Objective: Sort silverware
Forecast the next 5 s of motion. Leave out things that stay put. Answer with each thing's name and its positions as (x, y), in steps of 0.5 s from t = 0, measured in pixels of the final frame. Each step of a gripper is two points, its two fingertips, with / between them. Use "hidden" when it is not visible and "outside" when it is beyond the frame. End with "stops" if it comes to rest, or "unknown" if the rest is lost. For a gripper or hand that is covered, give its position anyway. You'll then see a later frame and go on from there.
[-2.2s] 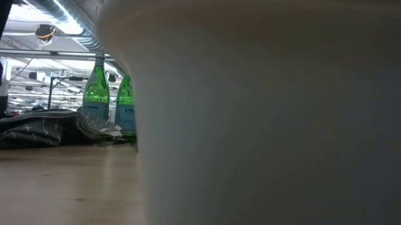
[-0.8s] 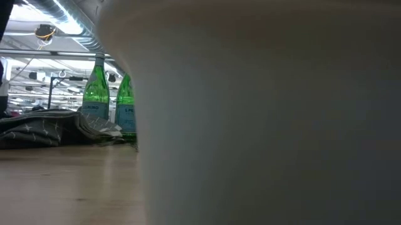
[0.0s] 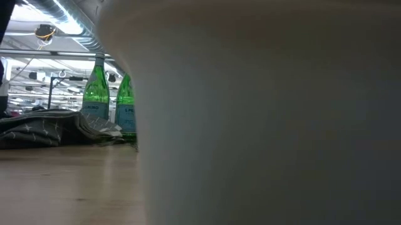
silver metal utensil: hidden hidden hidden hidden hidden hidden (124, 135) (119, 144) stops
black robot gripper: outside outside outside outside outside outside outside outside (115, 133)/(152, 132) (120, 136)/(151, 135) (128, 142)/(150, 140)

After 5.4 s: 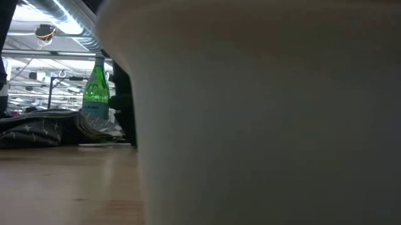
silver metal utensil: (122, 145) (122, 145) (120, 145) (120, 145) (115, 138) (109, 129) hidden hidden hidden hidden hidden
black robot gripper: (134, 146)/(149, 144) (135, 146)/(150, 144) (129, 145)/(145, 143) (127, 147)/(137, 145) (126, 141)/(133, 138) (125, 133)/(131, 130) (140, 122)/(145, 120) (166, 109)/(170, 108) (182, 117)/(186, 115) (192, 125)/(197, 122) (195, 130)/(200, 127)

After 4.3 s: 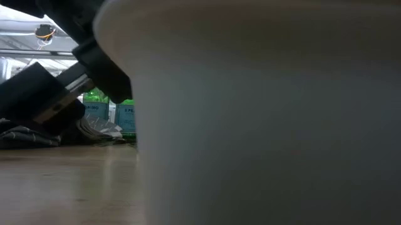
black robot gripper: (191, 122)/(196, 119) (194, 129)/(199, 127) (195, 130)/(200, 128) (202, 127)/(206, 124) (197, 114)/(202, 112) (172, 107)/(177, 105) (154, 118)/(159, 116) (154, 129)/(159, 127) (154, 140)/(159, 139) (153, 145)/(159, 143) (152, 145)/(159, 143)

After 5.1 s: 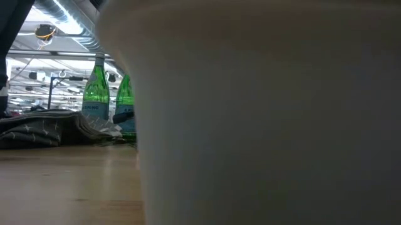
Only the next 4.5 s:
black robot gripper: (152, 145)/(159, 143) (150, 144)/(166, 142) (157, 126)/(172, 124) outside outside outside outside outside outside outside

